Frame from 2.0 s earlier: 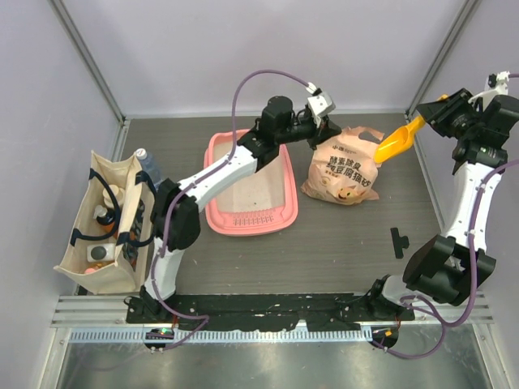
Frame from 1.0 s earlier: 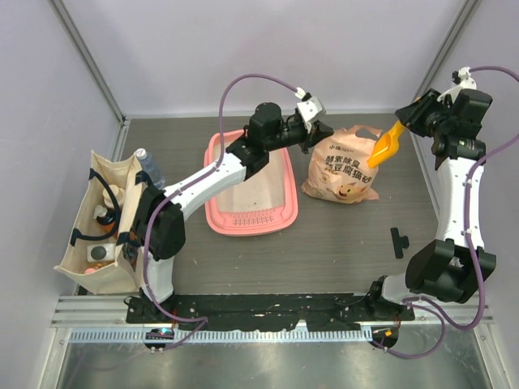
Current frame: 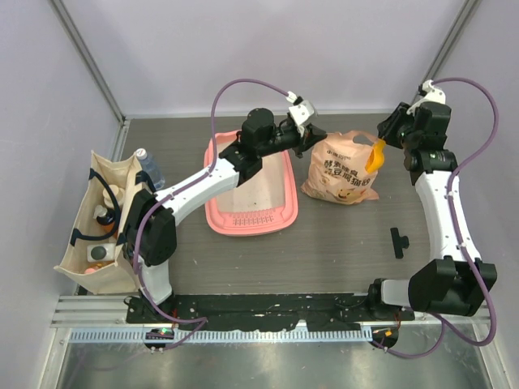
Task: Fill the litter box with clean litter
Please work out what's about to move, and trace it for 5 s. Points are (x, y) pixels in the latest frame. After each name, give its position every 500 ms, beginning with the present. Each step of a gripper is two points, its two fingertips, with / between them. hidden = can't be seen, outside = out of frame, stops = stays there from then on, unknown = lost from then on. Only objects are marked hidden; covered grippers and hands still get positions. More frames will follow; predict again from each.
yellow plastic scoop: (378, 151) (372, 158) (369, 160) (359, 160) (359, 160) (366, 162) (373, 164) (381, 166) (374, 166) (366, 165) (368, 166)
robot's left gripper: (325, 133)/(325, 133) (322, 132)/(323, 132) (322, 133)/(323, 133) (326, 140)/(326, 140) (328, 140)/(329, 140) (333, 132)/(333, 132) (334, 134)/(334, 134) (333, 136)/(334, 136) (337, 126)/(337, 126) (334, 129)/(334, 129) (332, 131)/(332, 131)
robot's right gripper: (382, 126)/(389, 129) (367, 135)/(374, 137) (367, 141)/(374, 143) (358, 144)/(365, 146) (362, 145)/(369, 147) (383, 144)/(390, 147) (388, 143)/(394, 147) (384, 147)/(390, 150) (384, 138)/(390, 141) (365, 145)/(372, 146) (368, 147)/(373, 150)

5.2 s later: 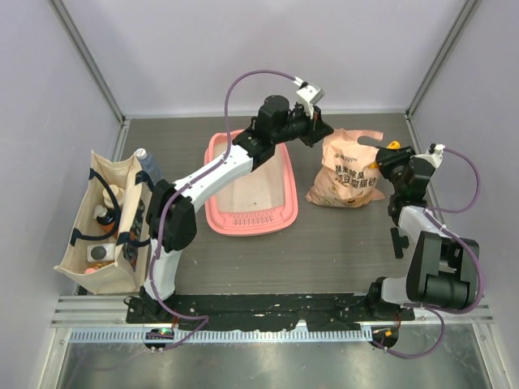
yellow plastic scoop: (371, 167) (375, 168) (381, 165) (380, 165) (378, 166) (378, 166) (377, 166) (378, 166) (378, 165) (369, 163) (368, 156)
robot's right gripper: (377, 150)/(380, 154) (387, 154)/(388, 159) (396, 149)/(398, 154) (390, 158)/(394, 162) (382, 158)/(395, 166) (381, 150)/(395, 157) (382, 158)/(392, 163) (380, 159)/(385, 162) (385, 155)/(391, 157) (369, 155)/(376, 156) (365, 149)/(371, 150)

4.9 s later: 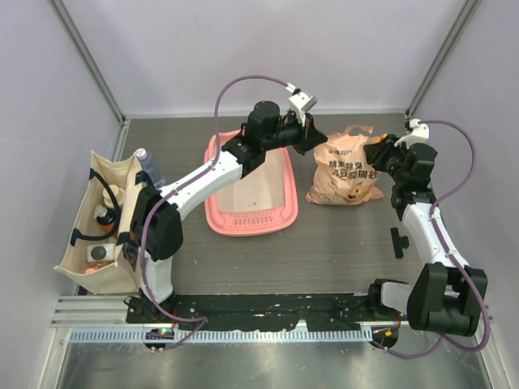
yellow plastic scoop: (367, 156) (373, 160) (377, 164) (385, 163) (394, 162) (399, 159) (400, 157) (401, 157) (401, 159) (402, 157) (401, 150)
robot's left gripper: (326, 137)/(326, 137) (326, 135)/(326, 135) (327, 135)/(327, 136) (328, 135)/(328, 136) (328, 135)/(328, 135) (326, 133)/(326, 133) (319, 129)/(320, 129) (317, 126)/(317, 126) stops
robot's right gripper: (365, 149)/(371, 151) (381, 154)/(384, 158) (389, 158)/(389, 163) (399, 159)/(397, 165) (408, 158)/(406, 163) (415, 155)/(412, 160) (416, 153)/(414, 159) (418, 153)/(415, 158) (419, 155)/(415, 160) (424, 155)/(420, 159) (430, 148)/(426, 153)

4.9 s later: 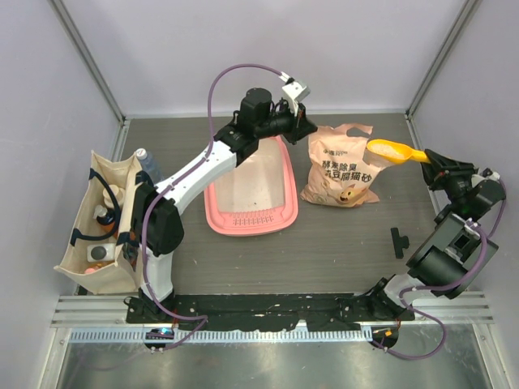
yellow plastic scoop: (403, 153) (386, 125) (368, 97) (331, 108) (297, 131) (269, 150) (290, 135) (392, 89) (401, 126) (388, 150) (376, 160)
robot's left gripper: (315, 126)/(316, 126) (303, 103)/(314, 115) (284, 96)/(299, 109) (232, 100)/(251, 113) (225, 110)/(243, 124) (224, 116)/(242, 130) (238, 127)/(253, 142) (296, 134)/(305, 151) (328, 134)/(336, 149) (335, 139)/(335, 140) (335, 139)/(335, 139)
robot's right gripper: (427, 151)/(423, 156) (439, 129)/(435, 135) (413, 78)/(411, 84) (317, 101)/(317, 106) (292, 120)/(294, 124) (269, 138)/(273, 138) (274, 121)/(279, 118) (407, 72)/(415, 73) (406, 114)/(414, 115) (391, 134)/(398, 135) (371, 150)/(378, 151)

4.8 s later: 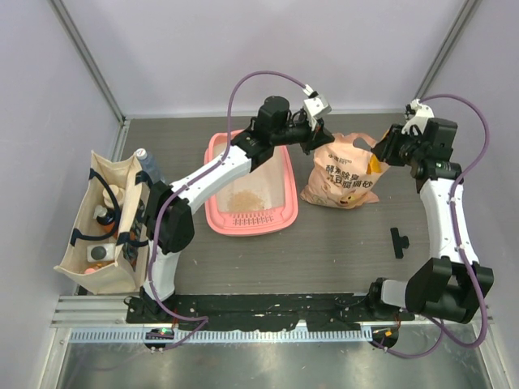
yellow plastic scoop: (377, 159) (373, 162) (371, 163) (372, 163) (379, 162) (388, 161) (396, 161) (407, 146) (390, 110) (313, 110) (275, 139)
robot's left gripper: (335, 139)/(335, 139) (334, 139)/(335, 139) (334, 138)/(335, 138) (334, 137)/(334, 137) (332, 137)/(332, 138) (330, 138)/(331, 138) (329, 137)/(329, 137) (323, 129)/(323, 129) (301, 103)/(314, 120) (250, 114)/(266, 132) (234, 126)/(251, 144)
robot's right gripper: (375, 149)/(382, 150) (368, 149)/(375, 149) (365, 150)/(371, 152) (376, 152)/(379, 157) (389, 149)/(388, 155) (410, 150)/(407, 155) (415, 153)/(411, 158) (434, 134)/(431, 139) (423, 86)/(421, 92) (316, 88)/(316, 93) (263, 119)/(266, 120)

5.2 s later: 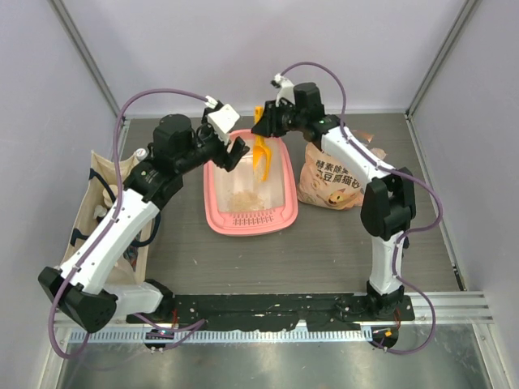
yellow plastic scoop: (261, 150) (264, 137) (364, 70) (407, 113) (386, 147) (373, 145) (376, 135) (372, 147) (369, 154) (364, 156) (354, 162)
robot's left gripper: (233, 129)/(249, 147) (239, 132)/(254, 151) (282, 136)/(293, 155) (316, 131)/(326, 148) (333, 139)/(333, 140) (329, 140)/(329, 141) (326, 141)/(327, 142) (323, 138)/(323, 139) (323, 138)/(323, 138) (329, 130)/(330, 130) (318, 141)/(318, 141)
robot's right gripper: (253, 131)/(258, 130) (253, 125)/(258, 120) (362, 49)/(368, 49) (416, 92)/(423, 94) (395, 125)/(402, 127) (371, 125)/(378, 125) (376, 111)/(383, 111) (366, 129)/(373, 128) (368, 134)/(375, 135) (362, 136)/(369, 136) (344, 149)/(351, 149)

